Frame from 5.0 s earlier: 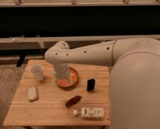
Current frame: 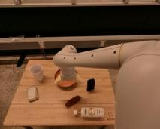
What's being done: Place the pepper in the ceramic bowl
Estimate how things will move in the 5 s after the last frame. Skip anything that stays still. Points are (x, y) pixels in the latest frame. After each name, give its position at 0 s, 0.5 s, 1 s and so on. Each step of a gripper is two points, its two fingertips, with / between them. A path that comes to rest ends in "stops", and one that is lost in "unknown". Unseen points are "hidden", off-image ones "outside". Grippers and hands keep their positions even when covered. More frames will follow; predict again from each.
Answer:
black rectangular block: (91, 85) (91, 84) (91, 84) (90, 84) (90, 83) (90, 83) (90, 83) (89, 82) stops
robot's right gripper: (58, 85)/(80, 83) (58, 85)/(81, 83) (59, 86)/(81, 83) (60, 86)/(82, 83) (60, 86)/(82, 84) (62, 86)/(83, 84) (62, 87)/(83, 85) (64, 87)/(85, 86) (67, 87)/(87, 87) (68, 87)/(87, 87) (70, 86)/(89, 87)

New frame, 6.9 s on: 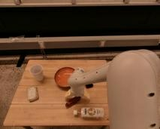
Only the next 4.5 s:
dark red pepper: (73, 101) (73, 101) (74, 102) (74, 100) (75, 97) (74, 92) (72, 85) (69, 81) (67, 80) (67, 80)
robot's right gripper: (66, 97)/(86, 97) (66, 102)/(84, 101) (71, 101)/(80, 101) (75, 100)/(76, 100) (74, 97)/(75, 97) (74, 93)/(75, 93) (72, 87)/(73, 87) (69, 80)/(70, 80) (67, 80)/(70, 79) (62, 81)/(72, 80)

